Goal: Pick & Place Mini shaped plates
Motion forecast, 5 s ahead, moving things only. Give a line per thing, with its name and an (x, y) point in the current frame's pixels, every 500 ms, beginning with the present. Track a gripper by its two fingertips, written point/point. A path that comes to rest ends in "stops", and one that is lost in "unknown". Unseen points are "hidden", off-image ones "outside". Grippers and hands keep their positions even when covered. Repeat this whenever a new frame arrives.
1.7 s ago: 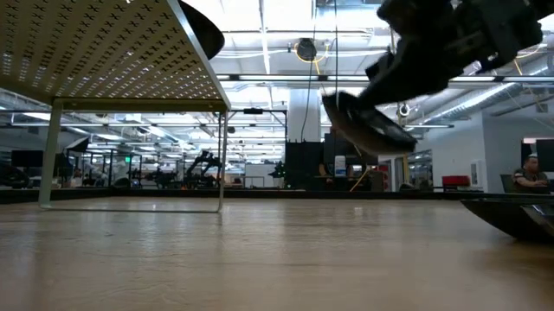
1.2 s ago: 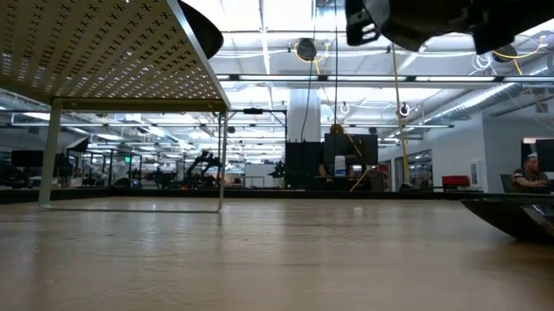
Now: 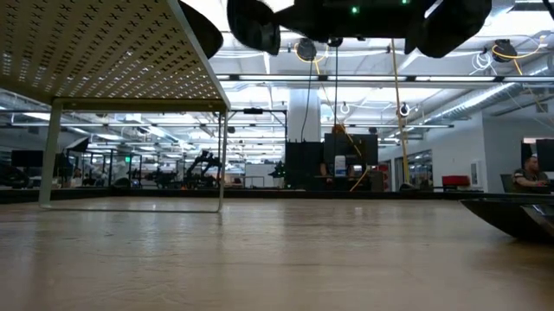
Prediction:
small black square plate: (254, 24) (253, 29) (250, 28) (213, 11) hidden hidden (185, 14) hidden hidden hidden hidden
robot's left gripper: (176, 11)/outside (218, 23)/(223, 12) (222, 30)/(229, 25) (208, 2)/(208, 1) outside (164, 6)/(163, 2) (167, 9)/(166, 3) outside (163, 17)/(161, 2) (154, 32)/(150, 21) (152, 36)/(148, 27)
robot's right gripper: (271, 17)/(271, 17) (267, 18)/(267, 18) (267, 18)/(267, 18) (259, 18)/(264, 21) (259, 31)/(271, 35) (260, 30)/(271, 34) (260, 31)/(271, 35) (261, 33)/(272, 37) (357, 84)/(350, 97) (485, 151)/(463, 162) (512, 200)/(495, 204)

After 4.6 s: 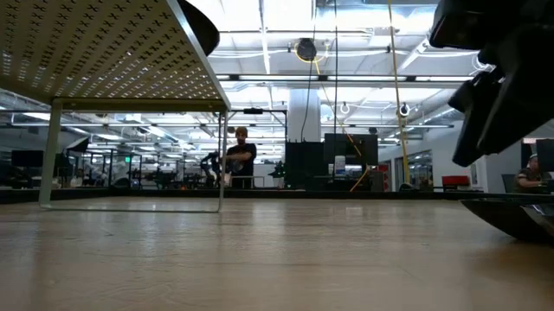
small black square plate: (530, 219) (530, 219) (527, 212) (453, 171) (344, 124) (297, 91) (276, 64) (274, 54) (264, 44) (252, 26) hidden
robot's left gripper: (153, 35)/(148, 25) (152, 36)/(148, 27) (152, 36)/(148, 26) (152, 36)/(148, 27) (155, 34)/(151, 24) (212, 49)/(219, 41) (247, 76)/(259, 71) (252, 65)/(265, 58) (254, 56)/(255, 55) (212, 14)/(213, 13) (156, 1)/outside
robot's right gripper: (481, 149)/(461, 160) (526, 208)/(507, 212) (535, 219)/(528, 220) (433, 155)/(433, 155) (345, 113)/(345, 113) (298, 78)/(298, 78) (291, 54)/(291, 54) (287, 45)/(287, 45) (281, 44)/(284, 44) (274, 35)/(285, 39) (275, 34)/(284, 39)

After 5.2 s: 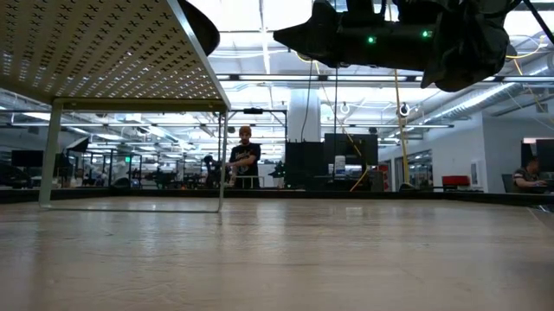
small black square plate: hidden hidden (177, 7) (181, 11) (185, 16) (188, 19) (185, 17) (185, 17) (186, 16) (190, 21) (195, 26)
small black rounded plate: (183, 29) (183, 29) (183, 29) (184, 29) (185, 30) (184, 29) (181, 27) (181, 27) (182, 28) (187, 33) (192, 38)
robot's left gripper: (158, 22)/(158, 18) (161, 18)/(160, 8) (180, 4)/outside outside outside (146, 5)/outside (159, 30)/(130, 9) (210, 7)/outside (213, 37)/(203, 36) (204, 62)/(199, 63) (191, 61)/(184, 60)

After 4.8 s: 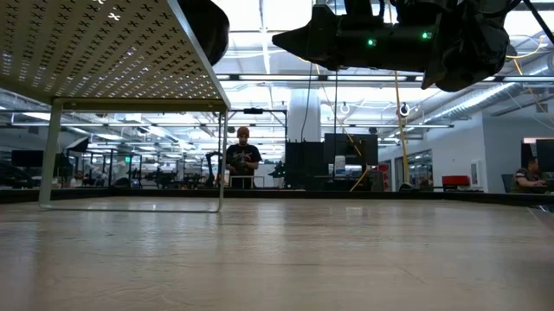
small black square plate: (195, 26) (195, 26) (195, 26) (195, 26) (195, 26) (190, 22) (187, 18) (190, 21) (193, 27) (194, 31) (195, 35)
small black rounded plate: (192, 38) (192, 38) (192, 38) (192, 38) (192, 38) (186, 32) (184, 29) (188, 33) (191, 37) (194, 42) (198, 47)
robot's left gripper: (196, 66)/(191, 67) (180, 49)/(170, 47) outside outside (151, 34)/(120, 26) (136, 23)/(133, 22) outside outside outside (194, 12)/outside (197, 30)/(188, 24)

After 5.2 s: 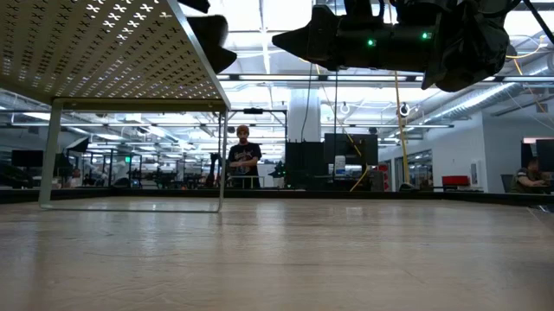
small black square plate: (196, 36) (197, 39) (197, 39) (203, 27) (201, 44) stops
small black plate: (552, 221) (552, 221) (552, 221) (552, 221) (552, 221) (552, 221) (552, 221) (552, 221) (550, 228) (516, 167) (476, 4)
robot's left gripper: (208, 19)/(202, 12) (216, 23)/(214, 24) (201, 57)/(201, 66) (185, 79)/(180, 83) (184, 47)/(179, 46) outside outside outside (108, 2)/outside stops
robot's right gripper: (274, 41)/(282, 44) (273, 40)/(283, 44) (273, 41)/(282, 45) (273, 41)/(282, 45) (273, 41)/(282, 45) (273, 41)/(281, 47) (325, 39)/(328, 55) (552, 195)/(513, 207) outside (539, 207)/(538, 207) outside

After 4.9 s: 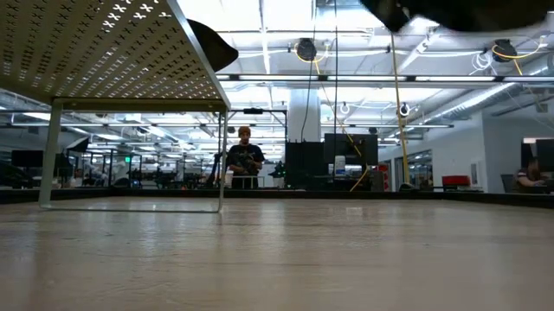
small black plate: (476, 4) hidden (199, 3) (158, 9) (184, 21) (189, 23) hidden hidden (180, 33) (184, 36) (176, 43)
robot's right gripper: (403, 9)/(403, 9) outside outside outside outside outside outside (192, 17)/(200, 21) (197, 44)/(204, 53) outside/(188, 10) outside/(200, 14)

